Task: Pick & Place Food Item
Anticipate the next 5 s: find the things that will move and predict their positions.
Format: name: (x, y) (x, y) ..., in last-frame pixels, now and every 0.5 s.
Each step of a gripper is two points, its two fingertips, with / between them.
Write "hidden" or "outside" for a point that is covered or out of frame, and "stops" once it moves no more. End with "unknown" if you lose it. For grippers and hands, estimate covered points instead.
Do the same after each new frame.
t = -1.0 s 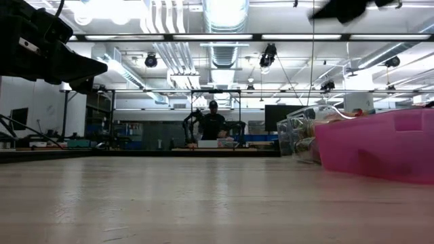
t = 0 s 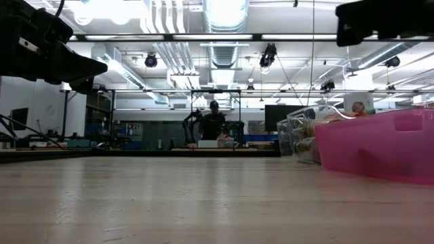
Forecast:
robot's right gripper: (336, 9)/(336, 9) (368, 20)/(368, 20) (379, 25)/(379, 25) (378, 32)/(378, 32) (376, 38)/(376, 38) (377, 43)/(377, 43) stops

